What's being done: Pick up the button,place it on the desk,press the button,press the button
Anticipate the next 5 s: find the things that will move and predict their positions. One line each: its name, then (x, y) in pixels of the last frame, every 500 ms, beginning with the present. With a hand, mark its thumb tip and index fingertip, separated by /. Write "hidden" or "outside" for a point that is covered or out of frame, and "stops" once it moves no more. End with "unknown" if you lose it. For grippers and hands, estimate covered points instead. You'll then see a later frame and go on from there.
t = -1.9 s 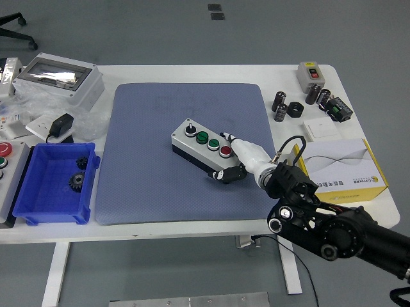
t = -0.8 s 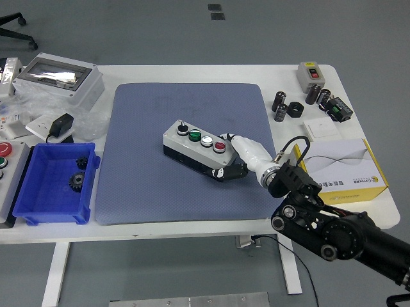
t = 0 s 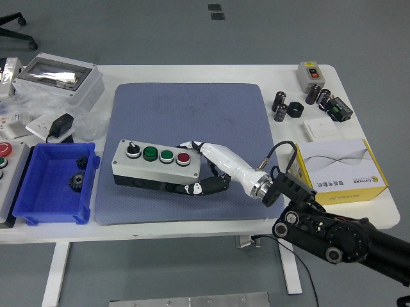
grey push-button control box: (156, 166) (167, 168) (174, 165) (176, 167) (181, 165) stops
white and black robot hand: (176, 189)/(177, 146) (187, 186)/(181, 146) (195, 182)/(187, 144) (197, 184)/(189, 146) (199, 183)/(190, 139) (203, 175)/(190, 137) (239, 151)/(229, 107) (227, 160)/(212, 129) (221, 165)/(205, 145) (221, 168)/(207, 152) (223, 167)/(208, 152)

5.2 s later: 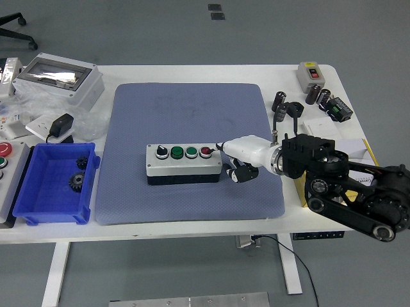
white and black robot hand: (224, 166)/(209, 151) (217, 162)/(205, 150) (213, 162)/(202, 151) (210, 162)/(198, 151) (210, 161)/(195, 151) (214, 165)/(202, 151) (206, 145)/(190, 133) (245, 94)/(234, 74) (284, 132)/(289, 106) (317, 137)/(308, 102) (325, 129)/(316, 88)

